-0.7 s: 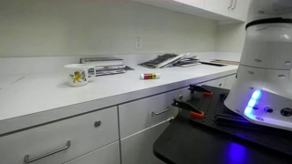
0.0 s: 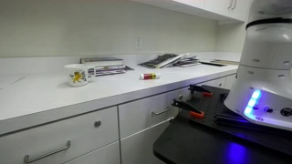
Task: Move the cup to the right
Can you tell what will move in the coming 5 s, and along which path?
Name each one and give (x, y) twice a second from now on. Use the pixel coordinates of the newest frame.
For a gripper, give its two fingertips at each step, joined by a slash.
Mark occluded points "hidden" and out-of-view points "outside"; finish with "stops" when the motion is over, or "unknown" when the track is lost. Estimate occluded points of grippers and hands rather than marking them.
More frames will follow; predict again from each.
white mug with yellow lion print: (78, 75) (78, 75) (78, 75) (78, 75) (79, 73) (81, 71) (84, 69) (102, 69) (119, 68) (135, 69) (134, 72)
gripper: outside (121, 34)/(99, 31) (96, 52)/(74, 51) (89, 67)/(72, 67) (86, 77)/(80, 77) (82, 74)/(79, 74) (96, 66)/(94, 66) (126, 63)/(123, 63) (134, 69)/(133, 69) (139, 70)/(138, 70) (139, 71)/(139, 72)

